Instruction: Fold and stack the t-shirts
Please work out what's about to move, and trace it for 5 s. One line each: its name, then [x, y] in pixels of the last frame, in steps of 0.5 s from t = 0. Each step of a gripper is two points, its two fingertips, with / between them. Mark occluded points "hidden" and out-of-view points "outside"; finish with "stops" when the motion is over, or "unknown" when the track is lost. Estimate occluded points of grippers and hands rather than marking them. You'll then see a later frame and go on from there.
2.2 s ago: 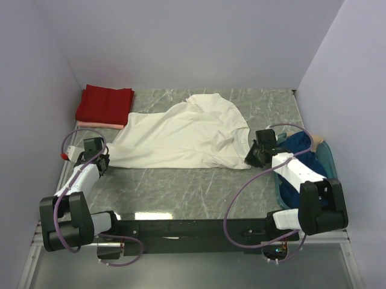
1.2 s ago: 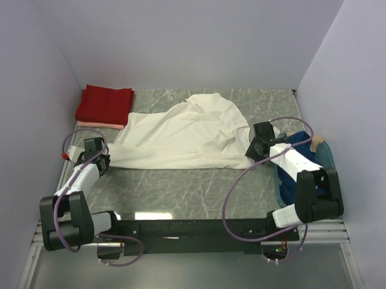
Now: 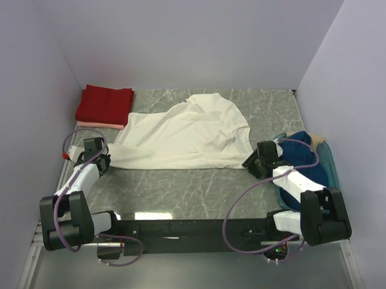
white t-shirt: [188, 137] [188, 137] [190, 145] [191, 152] stops
robot's left gripper: [106, 163]/[106, 163] [106, 164]/[106, 164] [103, 168]/[103, 168] [107, 177]/[107, 175] [114, 163]/[119, 153] [164, 147]/[174, 140] [201, 148]/[212, 144] [208, 156]/[219, 152] [211, 159]/[220, 156] [215, 159]/[221, 157] [220, 168]/[225, 167]
robot's right gripper: [243, 164]/[250, 171] [251, 159]/[251, 159] [256, 163]/[256, 163] [251, 168]/[263, 178] [237, 158]/[252, 164] [237, 144]/[250, 151] [233, 146]/[244, 153] [232, 153]/[243, 161] [232, 152]/[242, 160] [234, 156]/[242, 161] [240, 160]/[244, 163]

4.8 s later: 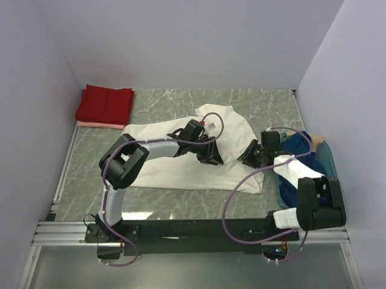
robot's left gripper: [218, 164]/[223, 163] [219, 177]/[223, 176] [218, 178]/[222, 178] [217, 177]/[221, 177] [209, 161]/[216, 160] [210, 160]/[218, 161] [216, 160]/[223, 161] [218, 161]/[218, 161] [210, 151]/[210, 151] stops
robot's right gripper: [238, 159]/[243, 162] [243, 158]/[248, 160] [239, 152]/[250, 157] [242, 161]/[249, 165] [246, 164]/[246, 164] [246, 165]/[246, 165] [246, 165]/[246, 165] [246, 165]/[246, 165] [245, 150]/[245, 150] [241, 150]/[247, 152] [237, 152]/[241, 154]

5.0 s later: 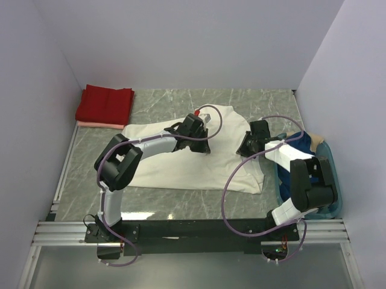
robot's left gripper: [210, 151]/[210, 151] [208, 151]/[208, 151] [198, 148]/[206, 147] [145, 120]/[152, 115] [139, 131]/[144, 127] [141, 148]/[147, 141] [129, 161]/[134, 153] [134, 170]/[139, 162] [127, 182]/[131, 172] [116, 131]/[121, 120] [122, 126]/[127, 120]
robot's right gripper: [237, 152]/[240, 154] [238, 148]/[238, 148] [236, 145]/[246, 151] [222, 128]/[232, 132] [212, 127]/[221, 130] [223, 154]/[232, 158] [226, 164]/[235, 168] [224, 165]/[232, 170] [230, 178]/[238, 184] [226, 160]/[235, 165] [221, 159]/[230, 162]

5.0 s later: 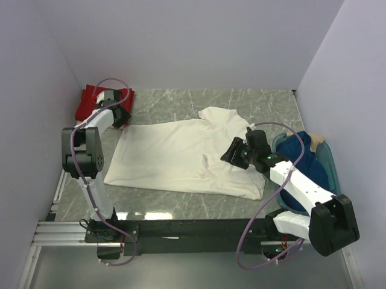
robot's left gripper: [122, 125]/[128, 119] [134, 129]/[139, 125] [139, 132]/[139, 132] [142, 145]/[143, 144] [139, 150]/[149, 144] [140, 151]/[147, 146] [147, 154]/[150, 153] [149, 164]/[149, 164] [146, 171]/[146, 171] [135, 163]/[141, 158] [120, 171]/[125, 161]
robot's right gripper: [221, 159]/[230, 162] [220, 159]/[229, 163] [220, 160]/[229, 164] [220, 162]/[229, 165] [221, 163]/[229, 166] [221, 163]/[229, 166] [220, 163]/[229, 167] [221, 165]/[229, 168] [221, 165]/[229, 168] [221, 165]/[229, 168] [224, 167]/[233, 171]

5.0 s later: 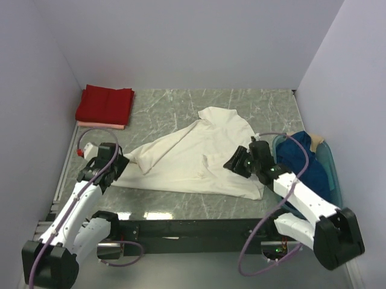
white t-shirt: [198, 159] [198, 159] [198, 159] [198, 158] [197, 154] [189, 150] [181, 147] [183, 87] [178, 82] [186, 126] [192, 148]
robot's left gripper: [120, 169]/[126, 160] [116, 189]/[120, 174] [113, 193]/[118, 178] [117, 182]/[117, 180] [114, 170]/[114, 170] [86, 127]/[86, 127] [74, 104]/[74, 104] [93, 48]/[93, 48] [99, 74]/[99, 74] [118, 158]/[118, 158] [113, 175]/[113, 175]
robot's right gripper: [224, 166]/[232, 170] [235, 185]/[244, 193] [243, 192]/[252, 203] [245, 189]/[255, 199] [247, 176]/[247, 176] [261, 133]/[261, 133] [278, 107]/[278, 107] [264, 44]/[264, 44] [256, 87]/[256, 87] [244, 163]/[244, 163] [248, 182]/[248, 182]

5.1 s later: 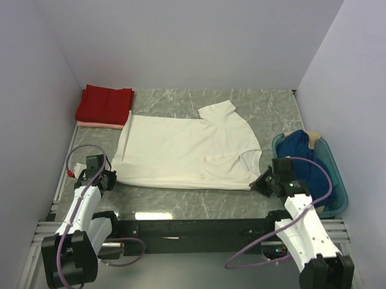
robot's left gripper: [114, 179]/[114, 179] [112, 186]/[115, 174] [112, 125]/[120, 113] [131, 106]/[138, 102] [127, 109]/[134, 107] [128, 112]/[134, 111] [123, 114]/[129, 113] [119, 111]/[126, 108] [129, 106]/[137, 104] [129, 110]/[136, 108] [128, 116]/[134, 113]
robot's right gripper: [251, 185]/[251, 185] [248, 186]/[259, 199] [240, 129]/[252, 139] [232, 104]/[244, 111] [230, 107]/[241, 113] [230, 107]/[240, 113] [229, 109]/[239, 116] stops

